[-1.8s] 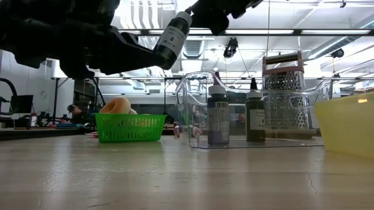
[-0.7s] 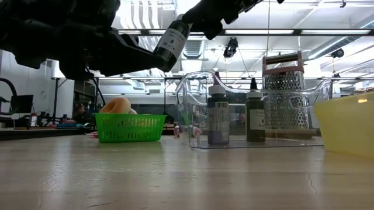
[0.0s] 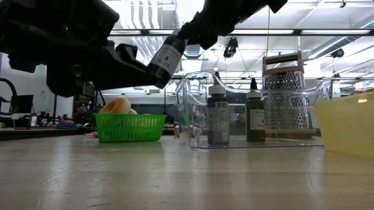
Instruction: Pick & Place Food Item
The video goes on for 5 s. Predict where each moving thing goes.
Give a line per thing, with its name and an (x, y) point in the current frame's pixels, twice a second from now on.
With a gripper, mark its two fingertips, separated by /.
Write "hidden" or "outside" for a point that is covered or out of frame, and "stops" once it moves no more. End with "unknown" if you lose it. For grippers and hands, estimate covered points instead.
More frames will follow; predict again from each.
black food coloring bottle: (168, 59) (168, 58) (173, 58) (180, 58) (190, 59) (199, 81) (200, 104) (203, 115) stops
robot's right gripper: (181, 42)/(178, 47) (180, 38)/(177, 43) (186, 43)/(183, 47) (190, 47)/(188, 50) (199, 29)/(198, 31) (203, 65)/(202, 65) (202, 79)/(201, 80) (202, 93)/(201, 94) (200, 97)/(199, 97) (201, 97)/(200, 99) (199, 88)/(198, 91)

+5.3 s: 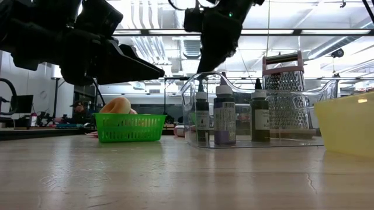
robot's left gripper: (164, 73)/(158, 75) (147, 64)/(144, 65) (101, 67)/(80, 57) outside outside outside outside outside outside (44, 145)/(21, 155) (171, 107)/(167, 113)
robot's right gripper: (199, 77)/(199, 80) outside/(187, 0) outside outside outside outside outside outside outside stops

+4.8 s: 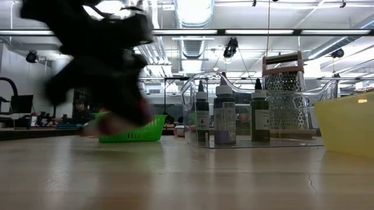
red food coloring bottle: (119, 121) (140, 101) (156, 84) (163, 69) (169, 60) (172, 57) (174, 54) (169, 58) (157, 68) (133, 137) (134, 137)
robot's left gripper: (149, 118)/(143, 124) (175, 101)/(172, 107) (181, 69)/(179, 73) (190, 54)/(188, 59) (192, 51)/(191, 55) (196, 46)/(195, 49) (197, 44)/(196, 47) (197, 45)/(196, 49) (180, 55)/(174, 61) (156, 73)/(146, 77) (107, 121)/(91, 125)
robot's right gripper: outside outside (219, 31)/(215, 35) (196, 47)/(196, 49) (194, 42)/(194, 45) (192, 40)/(193, 43) (192, 39)/(192, 41) (191, 38)/(192, 40) (191, 37)/(192, 38) (195, 45)/(195, 45) (196, 46)/(196, 46)

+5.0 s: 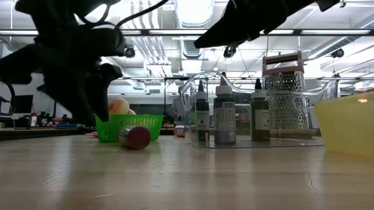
red food coloring bottle: (134, 137) (138, 137) (142, 136) (144, 132) (145, 125) (151, 112) (166, 87) (181, 63) (192, 49) (197, 42) (198, 40)
robot's left gripper: (107, 121)/(91, 125) (128, 114)/(112, 123) (133, 127)/(115, 136) (142, 133)/(125, 142) (134, 137)/(126, 141) (140, 99)/(134, 104) (156, 68)/(151, 74) (171, 56)/(168, 63) (180, 46)/(178, 53) (184, 42)/(182, 49) (186, 40)/(184, 48)
robot's right gripper: (196, 46)/(196, 46) (200, 47)/(199, 49) (201, 48)/(200, 50) (203, 50)/(201, 52) (203, 50)/(201, 52) (203, 51)/(202, 54) (220, 73)/(221, 71) (224, 39)/(226, 40) (223, 42)/(225, 41) (215, 41)/(220, 39) (211, 40)/(217, 38)

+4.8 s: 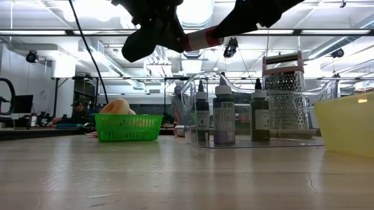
red food coloring bottle: (198, 40) (198, 39) (198, 38) (198, 37) (198, 36) (198, 32) (198, 26) (200, 14) hidden hidden hidden
robot's left gripper: (186, 41)/(183, 48) (186, 40)/(184, 47) (186, 40)/(184, 48) (186, 41)/(184, 48) (187, 41)/(185, 48) (187, 38)/(185, 45) (184, 25)/(181, 36) outside/(168, 1) outside outside outside
robot's right gripper: (212, 37)/(218, 36) (206, 47)/(211, 44) (205, 44)/(210, 42) (206, 42)/(209, 40) (206, 40)/(209, 38) (204, 36)/(208, 35) (203, 31)/(207, 31) (206, 29)/(210, 28) outside outside outside

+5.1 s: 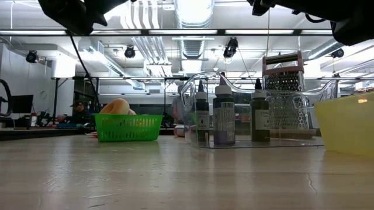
robot's right gripper: outside outside outside outside outside outside outside outside outside outside outside/(226, 11)

